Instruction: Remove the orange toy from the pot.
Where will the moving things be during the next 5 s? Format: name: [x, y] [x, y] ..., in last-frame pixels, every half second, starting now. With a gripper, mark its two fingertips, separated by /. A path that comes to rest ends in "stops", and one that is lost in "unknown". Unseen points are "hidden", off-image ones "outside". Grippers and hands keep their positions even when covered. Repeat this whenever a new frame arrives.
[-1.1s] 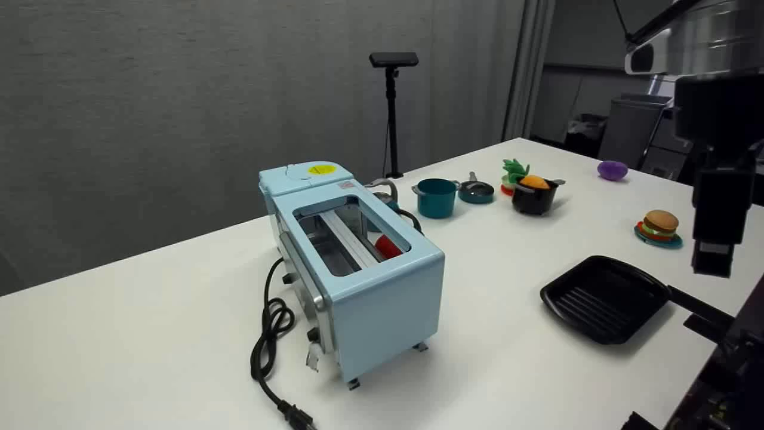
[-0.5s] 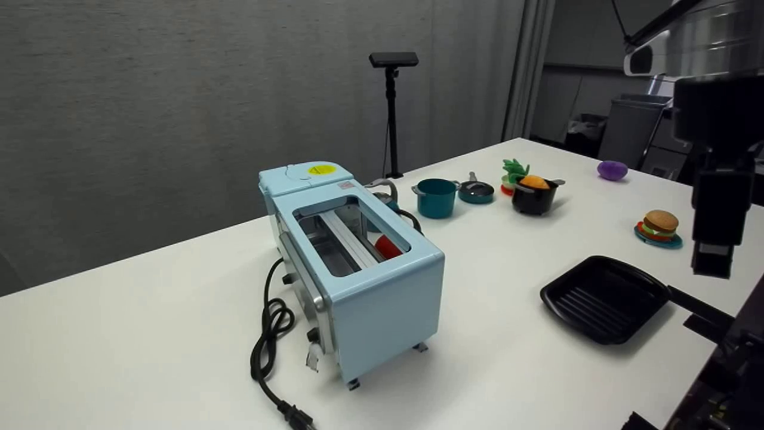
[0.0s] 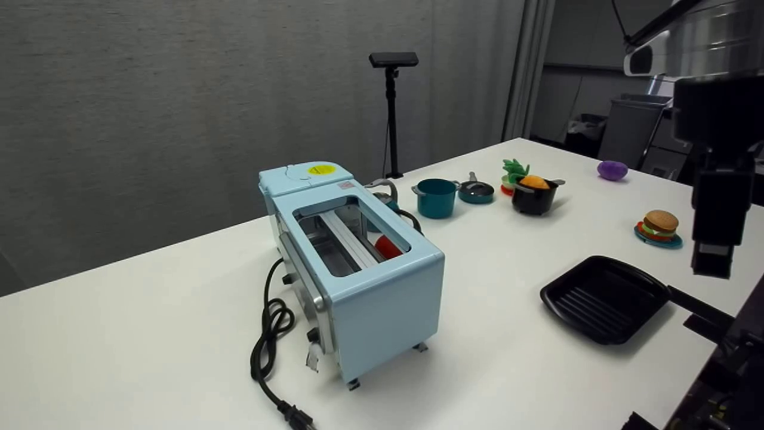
gripper: [713, 225]/[708, 268] [710, 222]/[702, 262] [676, 197]/[653, 224] [650, 174]/[616, 190] [649, 176]/[615, 193] [642, 176]/[607, 191] [604, 164]/[565, 172] [585, 154]/[549, 158] [567, 152]/[534, 158] [551, 160]/[520, 167] [554, 168]/[524, 177]

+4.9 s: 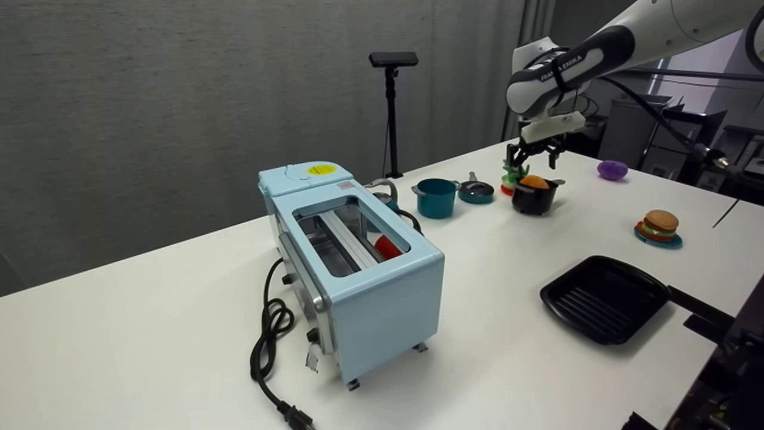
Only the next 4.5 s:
orange plush pineapple toy: [530, 184] [530, 184] [530, 184] [530, 183] [530, 182] [508, 157] [463, 139] [433, 169] [445, 192] [440, 233]
gripper: [552, 167]/[522, 176] [561, 172]/[531, 183] [559, 173]/[529, 183] [545, 178]/[533, 183] [538, 174]/[537, 174] [520, 141]/[518, 141] [473, 130]/[472, 130] [442, 158]/[441, 158] [456, 179]/[454, 180] [472, 179]/[458, 182]

